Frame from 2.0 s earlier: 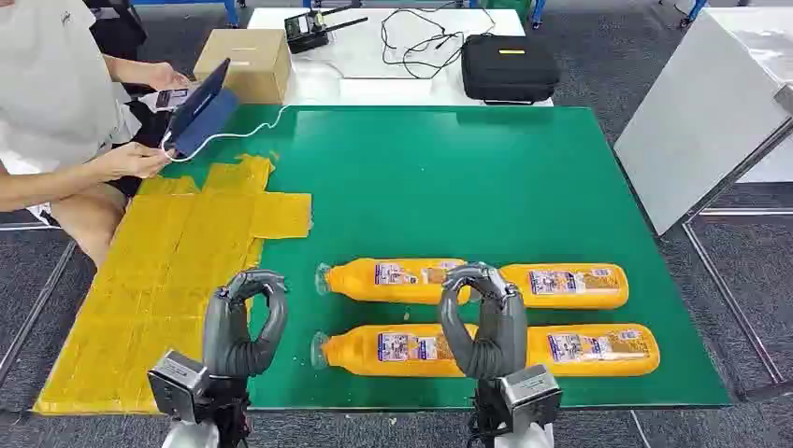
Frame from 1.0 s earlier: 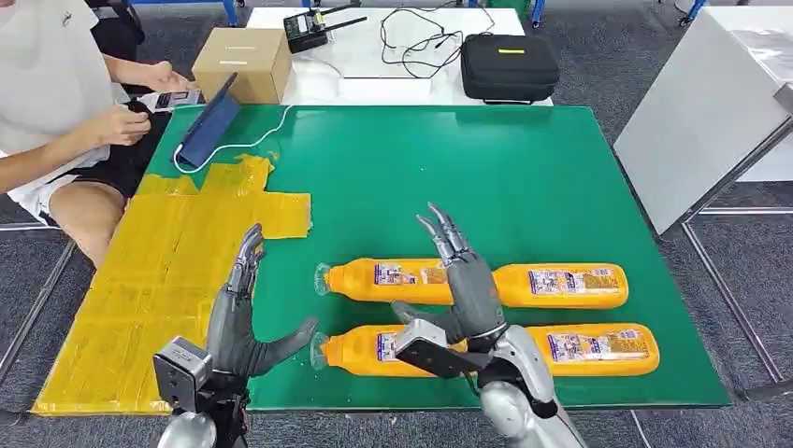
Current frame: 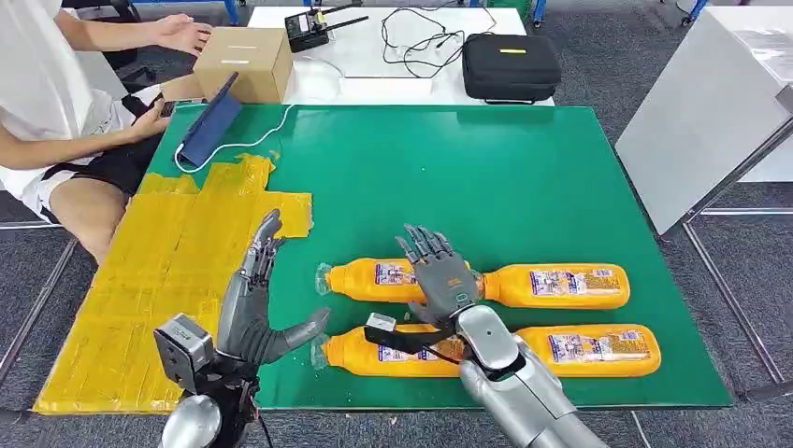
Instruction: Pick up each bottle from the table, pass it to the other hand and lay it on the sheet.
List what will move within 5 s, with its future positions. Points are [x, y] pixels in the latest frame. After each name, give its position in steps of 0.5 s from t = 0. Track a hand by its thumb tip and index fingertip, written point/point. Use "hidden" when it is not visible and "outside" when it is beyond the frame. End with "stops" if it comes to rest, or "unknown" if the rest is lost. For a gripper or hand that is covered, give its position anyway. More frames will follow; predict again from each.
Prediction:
orange detergent bottle: [395, 280] [395, 280] [396, 276] [398, 273] [399, 272] [402, 264] [416, 223] [388, 238] [344, 265] [330, 271] [329, 272]
smartphone: [177, 108] [174, 109] [169, 99] [166, 94] [169, 93] stops
left robot hand: [328, 312]/[278, 210] [336, 312]/[289, 210] [346, 310]/[304, 209] [351, 309]/[310, 208] [352, 309]/[310, 208] [352, 310]/[311, 209] [354, 314]/[312, 213] [356, 315]/[317, 219] [354, 308]/[321, 208] [347, 298]/[326, 216] [349, 296]/[331, 222]
right robot hand: [410, 306]/[398, 238] [413, 308]/[408, 248] [414, 304]/[409, 250] [416, 302]/[412, 250] [416, 302]/[413, 250] [419, 296]/[420, 244] [431, 269]/[448, 215] [400, 286]/[423, 231] [361, 315]/[377, 251] [348, 323]/[362, 255] [344, 326]/[357, 254]
human hand on the left: [162, 101]/[171, 118] [166, 105]/[171, 118] [153, 99]/[174, 110] [141, 93]/[174, 107] [149, 90]/[174, 106] [162, 89]/[175, 105] [163, 91]/[175, 106] [172, 90]/[176, 105] stops
human hand on the right: [191, 19]/[212, 30] [185, 82]/[198, 72] [201, 56]/[213, 51] [208, 46]/[219, 43] [208, 46]/[219, 43] [208, 46]/[219, 43] outside outside outside outside outside

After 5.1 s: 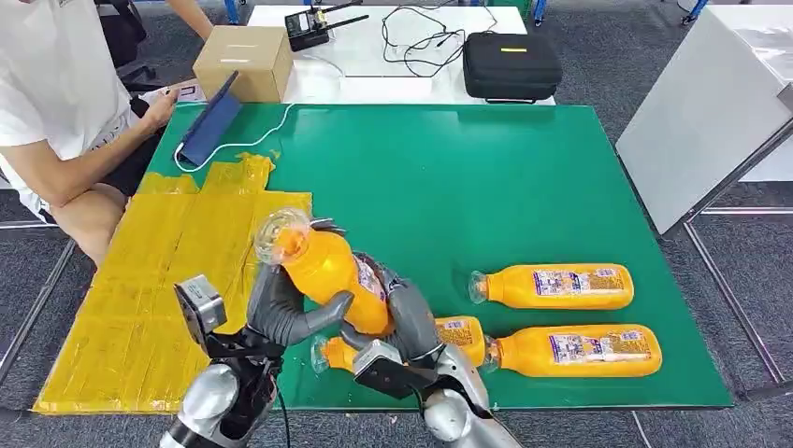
orange detergent bottle: [330, 272] [260, 225] [253, 219] [232, 244] [230, 264] [233, 257] [234, 253] stops
orange detergent bottle: [399, 347] [399, 347] [399, 347] [399, 347] [399, 347] [399, 347] [399, 347] [399, 347] [400, 342] [404, 331] [406, 315]
left robot hand: [349, 296]/[332, 223] [295, 245]/[254, 188] [279, 242]/[268, 184] [270, 265]/[274, 212] [266, 285]/[274, 240] [264, 286]/[267, 240] [265, 290]/[256, 239] [272, 297]/[240, 236] [278, 301]/[231, 233] [281, 300]/[233, 232] [286, 300]/[236, 231]
right robot hand: [343, 327]/[356, 254] [368, 309]/[425, 214] [385, 303]/[460, 204] [384, 300]/[465, 195] [370, 305]/[431, 198] [356, 322]/[371, 226] [362, 341]/[346, 256] [397, 364]/[376, 290] [419, 373]/[397, 309] [424, 362]/[404, 304] [427, 349]/[413, 294]

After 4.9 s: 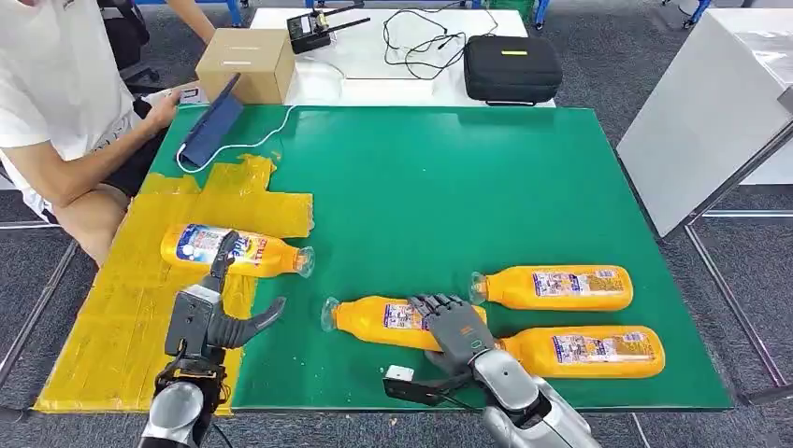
orange detergent bottle: [406, 322] [406, 289] [420, 253] [389, 256] [362, 266] [337, 278] [308, 291] [307, 292] [268, 273] [217, 253] [234, 277]
left robot hand: [284, 299]/[234, 231] [293, 302]/[244, 229] [305, 303]/[260, 229] [331, 315]/[299, 230] [347, 326]/[316, 235] [347, 326]/[317, 233] [343, 322]/[324, 228] [341, 320]/[324, 244] [305, 292]/[278, 231] [252, 264]/[226, 215] [254, 297]/[269, 244]
right robot hand: [428, 354]/[410, 299] [424, 329]/[423, 270] [428, 300]/[454, 241] [391, 309]/[416, 247] [364, 323]/[384, 255] [343, 337]/[362, 266] [318, 352]/[334, 273] [315, 351]/[328, 266] [318, 353]/[340, 262] [341, 346]/[386, 251] [380, 321]/[446, 228]

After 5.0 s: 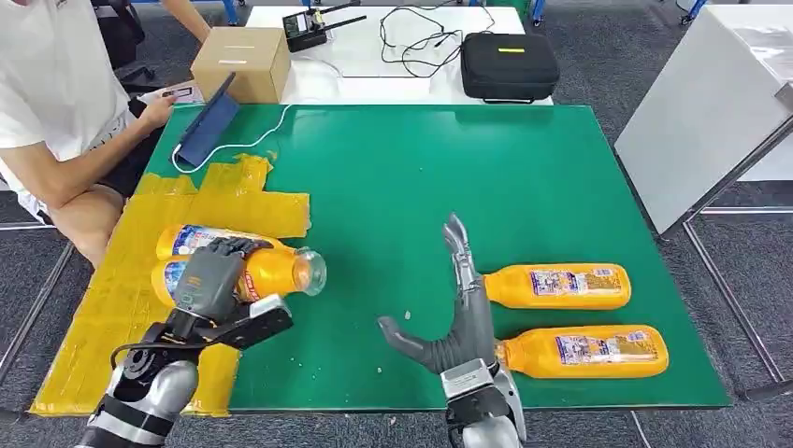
orange detergent bottle: [234, 251] [234, 251] [234, 250] [234, 248] [235, 244] [235, 250] [236, 250] [233, 243] [224, 228] [212, 214] [188, 203]
orange detergent bottle: [234, 277] [233, 303] [242, 299] [263, 291] [266, 280] [269, 288] [268, 295] [253, 289] [224, 276] [199, 262] [185, 246]
left robot hand: [254, 297]/[269, 244] [254, 319]/[264, 274] [266, 318]/[276, 274] [285, 311]/[296, 260] [289, 301]/[296, 236] [306, 306]/[290, 227] [324, 329]/[283, 232] [323, 336]/[280, 237] [326, 336]/[284, 236] [329, 335]/[289, 235] [333, 332]/[294, 233]
right robot hand: [380, 321]/[446, 228] [395, 312]/[463, 219] [389, 313]/[456, 218] [386, 313]/[452, 217] [385, 314]/[449, 220] [404, 317]/[443, 230] [458, 319]/[466, 242] [506, 319]/[508, 247] [531, 317]/[534, 244] [554, 315]/[558, 244] [569, 312]/[573, 252]
human hand on the left: [174, 97]/[174, 109] [175, 95]/[174, 109] [177, 95]/[176, 109] [168, 94]/[173, 108] [173, 124]/[181, 139] [227, 210]/[235, 238] [240, 235]/[248, 265] [228, 248]/[237, 274] [215, 218]/[215, 252] [200, 192]/[194, 231] [177, 183]/[175, 218]
human hand on the right: outside outside outside [188, 72]/[191, 84] [191, 71]/[193, 81] [185, 67]/[189, 78] [182, 64]/[187, 75] [180, 62]/[184, 74] stops

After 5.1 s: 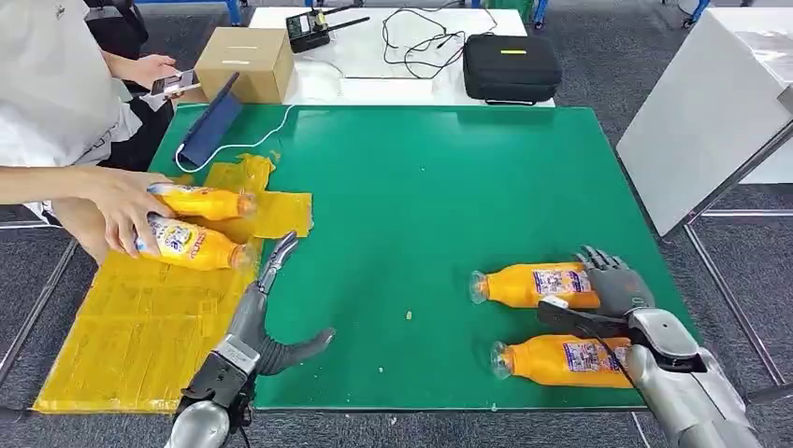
orange detergent bottle: [183, 200] [166, 174] [156, 200] [164, 190] [173, 179] [175, 177] [177, 174] [179, 174] [180, 174] [180, 174] [161, 180]
orange detergent bottle: [182, 243] [161, 218] [138, 171] [144, 163] [153, 165] [158, 166] [125, 113] [151, 80] [167, 61] stops
orange detergent bottle: [554, 285] [541, 281] [496, 239] [440, 241] [369, 262] [354, 260] [331, 278] [312, 288] [299, 293] [294, 292] [306, 273]
left robot hand: [333, 332]/[295, 233] [335, 333]/[297, 235] [335, 332]/[298, 234] [332, 320]/[296, 218] [330, 304]/[297, 196] [357, 315]/[308, 220] [362, 322]/[331, 213] [355, 326]/[335, 228] [349, 325]/[329, 240] [345, 316]/[308, 247] [299, 300]/[304, 234]
right robot hand: [572, 312]/[576, 254] [564, 311]/[569, 259] [523, 276]/[542, 213] [459, 285]/[482, 218] [382, 308]/[401, 238] [364, 306]/[386, 239] [362, 327]/[365, 250] [350, 336]/[338, 255] [337, 343]/[321, 258] [320, 348]/[320, 258] [349, 340]/[379, 247]
human hand on the left: [172, 181]/[171, 215] [147, 157]/[155, 193] [112, 146]/[135, 189] [110, 147]/[132, 191] [119, 148]/[142, 189] [126, 147]/[148, 188] [100, 110]/[140, 145] [150, 94]/[176, 112] [169, 96]/[188, 106] [144, 125]/[162, 139] [129, 147]/[137, 188]
human hand on the right: [176, 59]/[180, 72] [176, 58]/[181, 72] [176, 58]/[181, 72] [176, 58]/[181, 72] [176, 58]/[181, 72] [176, 59]/[182, 73] [178, 62]/[183, 74] [171, 67]/[179, 80] [165, 72]/[173, 86] [160, 76]/[167, 91] [159, 77]/[166, 92]

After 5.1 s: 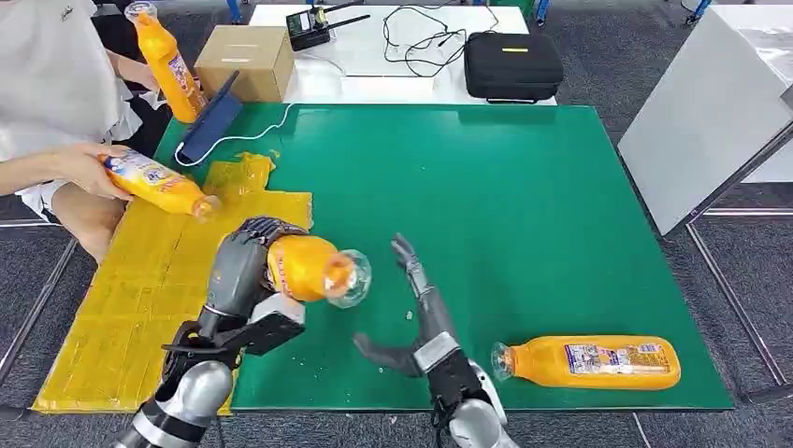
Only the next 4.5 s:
orange detergent bottle: [156, 182] [150, 115] [145, 88] stops
orange detergent bottle: [310, 269] [251, 263] [230, 258] [232, 257] [233, 257] [233, 257] [233, 257] [191, 226] [129, 174] [121, 142]
left robot hand: [287, 297]/[304, 230] [255, 281]/[262, 234] [242, 273]/[242, 227] [248, 276]/[240, 222] [257, 288]/[226, 221] [266, 303]/[211, 221] [275, 314]/[224, 228] [280, 315]/[228, 228] [283, 316]/[233, 228] [288, 317]/[238, 230]
right robot hand: [357, 338]/[394, 244] [411, 308]/[484, 211] [431, 294]/[519, 198] [422, 298]/[505, 202] [439, 329]/[486, 238] [484, 369]/[487, 287] [555, 383]/[557, 301] [579, 385]/[580, 303] [591, 390]/[593, 309] [604, 394]/[609, 319]
human hand on the left: [126, 151]/[131, 198] [148, 126]/[164, 146] [158, 119]/[177, 126] [135, 137]/[144, 146] [124, 179]/[129, 191] [129, 217]/[135, 231] [155, 203]/[156, 222] [176, 201]/[193, 225] [123, 188]/[166, 203] [117, 161]/[160, 174]

